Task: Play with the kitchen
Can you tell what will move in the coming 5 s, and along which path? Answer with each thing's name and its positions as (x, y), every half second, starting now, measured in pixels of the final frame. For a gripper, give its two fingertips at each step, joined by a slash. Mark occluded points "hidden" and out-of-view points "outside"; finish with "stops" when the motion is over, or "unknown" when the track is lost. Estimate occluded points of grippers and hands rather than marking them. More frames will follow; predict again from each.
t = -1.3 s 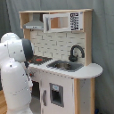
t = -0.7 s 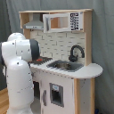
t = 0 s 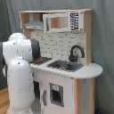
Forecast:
gripper: (30, 92)/(30, 92) (28, 92)/(28, 92) (26, 94)/(26, 94) (21, 95)/(21, 95) (16, 95)/(16, 95) (11, 96)/(11, 96) (8, 95)/(8, 95) (10, 91)/(8, 94) (11, 89)/(8, 95) (13, 84)/(11, 90) (14, 82)/(11, 88)

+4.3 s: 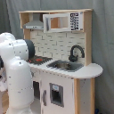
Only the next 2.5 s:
gripper: (13, 86)/(10, 92) (14, 82)/(11, 88) (13, 84)/(13, 84) (14, 82)/(13, 85) (16, 79)/(14, 85) (18, 76)/(16, 82)

